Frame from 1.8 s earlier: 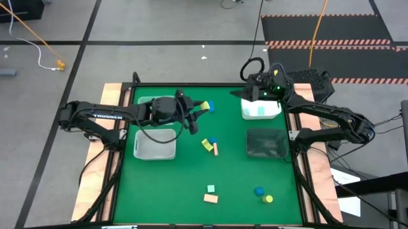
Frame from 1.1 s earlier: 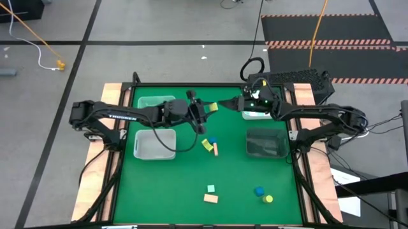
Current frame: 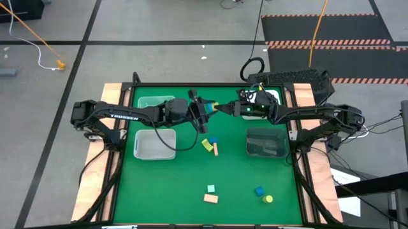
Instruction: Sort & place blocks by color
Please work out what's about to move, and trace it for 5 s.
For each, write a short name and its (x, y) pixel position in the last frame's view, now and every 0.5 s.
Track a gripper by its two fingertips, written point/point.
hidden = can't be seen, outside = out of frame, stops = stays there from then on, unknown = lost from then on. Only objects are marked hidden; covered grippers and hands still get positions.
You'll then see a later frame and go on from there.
small yellow cylinder: (215, 107) (230, 112) (250, 128) (260, 141) (255, 152) stops
robot's left gripper: (215, 101)/(218, 109) (208, 99)/(212, 107) (207, 102)/(212, 108) (207, 104)/(213, 108) (209, 107)/(214, 112) (209, 105)/(215, 106) (211, 100)/(218, 101) (211, 101)/(217, 99) (210, 105)/(216, 102) (209, 110)/(215, 108) (207, 112)/(213, 109)
robot's right gripper: (215, 106)/(215, 106) (226, 103)/(226, 102) (249, 128)/(250, 128) (259, 140)/(260, 140) (257, 142)/(263, 140) (256, 143)/(263, 139) (248, 139)/(254, 136) (241, 134)/(245, 131) stops

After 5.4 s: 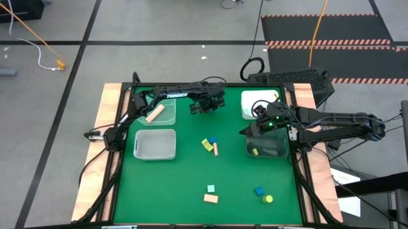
robot's left gripper: (206, 111)/(211, 110) (205, 110)/(209, 110) (208, 100)/(211, 102) (212, 107)/(212, 107) (202, 129)/(202, 129) (211, 132)/(211, 132) (214, 130)/(214, 130) (212, 135)/(212, 135) (198, 128)/(199, 128) (194, 119)/(195, 119) (195, 118)/(195, 118)
robot's right gripper: (240, 133)/(243, 130) (240, 133)/(243, 130) (240, 133)/(243, 130) (239, 132)/(243, 130) (239, 132)/(243, 130) (239, 132)/(243, 130) (239, 132)/(243, 130) (236, 126)/(239, 123) (222, 123)/(223, 117) (221, 124)/(225, 118) (229, 124)/(233, 115)

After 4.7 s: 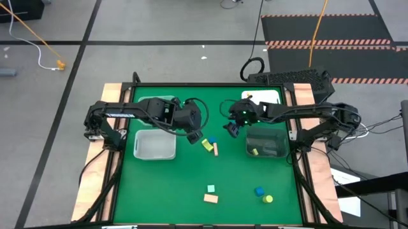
blue rectangular block: hidden (237, 123) hidden hidden hidden hidden hidden hidden (222, 111) (223, 116) (227, 116)
robot's left gripper: (195, 118)/(195, 119) (195, 119)/(196, 120) (196, 123)/(196, 124) (196, 123)/(196, 124) (196, 124)/(196, 124) (196, 124)/(196, 124) (196, 124)/(196, 124) (196, 125)/(196, 126) (211, 127)/(211, 127) (225, 133)/(225, 133) (222, 135)/(222, 135)
robot's right gripper: (222, 126)/(226, 118) (230, 125)/(234, 116) (233, 122)/(235, 113) (232, 125)/(233, 115) (234, 125)/(233, 115) (233, 130)/(232, 121) (231, 130)/(231, 126) (227, 120)/(228, 116) (220, 109)/(220, 105) (222, 116)/(222, 112) (226, 115)/(226, 111)

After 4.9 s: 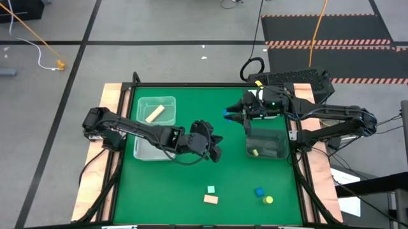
blue rectangular block: (227, 116) (227, 116) (227, 118) (228, 122) (229, 124) (232, 124) (230, 124) (229, 123) (225, 123) (200, 132) hidden
robot's left gripper: (222, 137)/(222, 137) (223, 127)/(223, 127) (226, 124)/(226, 124) (226, 123)/(226, 123) (227, 134)/(227, 134) (223, 135)/(226, 139) (228, 124)/(232, 130) (230, 121)/(233, 126) (230, 121)/(232, 125) (207, 132)/(210, 136) (163, 144)/(168, 147)
robot's right gripper: (226, 116)/(226, 111) (225, 115)/(226, 111) (226, 117)/(226, 113) (227, 121)/(226, 117) (229, 123)/(228, 119) (233, 124)/(231, 120) (231, 124)/(229, 120) (231, 122)/(229, 118) (233, 123)/(230, 115) (240, 125)/(238, 117) (223, 138)/(222, 131)

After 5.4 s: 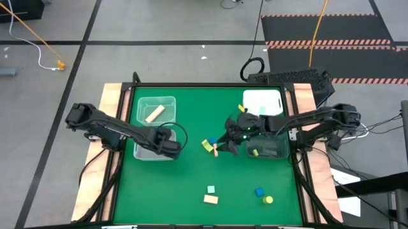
thin pink block: (215, 150) (215, 150) (215, 150) (215, 150) hidden (211, 146) (206, 136) (202, 126) (197, 118) (193, 116) (189, 114)
robot's left gripper: (164, 148)/(169, 150) (159, 148)/(170, 152) (171, 138)/(180, 143) (176, 129)/(183, 137) (176, 129)/(183, 137) (178, 122)/(184, 131) (192, 109)/(197, 121) (196, 103)/(201, 115) (201, 117)/(202, 121) (201, 122)/(201, 125) (189, 107)/(190, 109)
robot's right gripper: (216, 149)/(216, 142) (213, 149)/(215, 142) (213, 148)/(218, 141) (209, 155)/(215, 148) (214, 155)/(216, 153) (212, 148)/(213, 147) (202, 120)/(203, 118) (200, 118)/(200, 116) (200, 124)/(200, 121) (204, 131)/(205, 123) (213, 127)/(216, 118)

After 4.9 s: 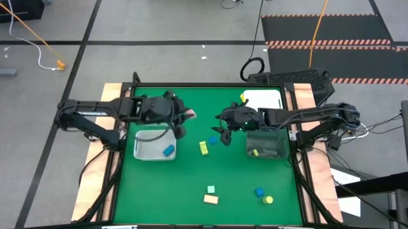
thin pink block: (189, 114) hidden hidden (157, 118) (157, 118) (157, 118) (157, 118) hidden hidden hidden hidden
blue cube: (212, 141) (212, 141) (212, 141) (212, 141) (212, 141) (212, 141) (212, 140) (212, 132) (212, 122) stops
robot's left gripper: (193, 110)/(194, 113) (170, 99)/(172, 100) (162, 105)/(164, 106) (160, 106)/(165, 108) (161, 104)/(169, 107) (164, 107)/(172, 110) (166, 111)/(174, 115) (171, 116)/(179, 119) (199, 118)/(203, 121) (203, 119)/(206, 120) (207, 121)/(210, 121)
robot's right gripper: (212, 128)/(215, 118) (215, 127)/(219, 120) (216, 130)/(219, 122) (214, 135)/(217, 127) (209, 142)/(210, 133) (210, 145)/(210, 137) (210, 144)/(210, 139) (208, 135)/(209, 130) (210, 125)/(211, 120) (209, 126)/(210, 121) (208, 127)/(208, 121)

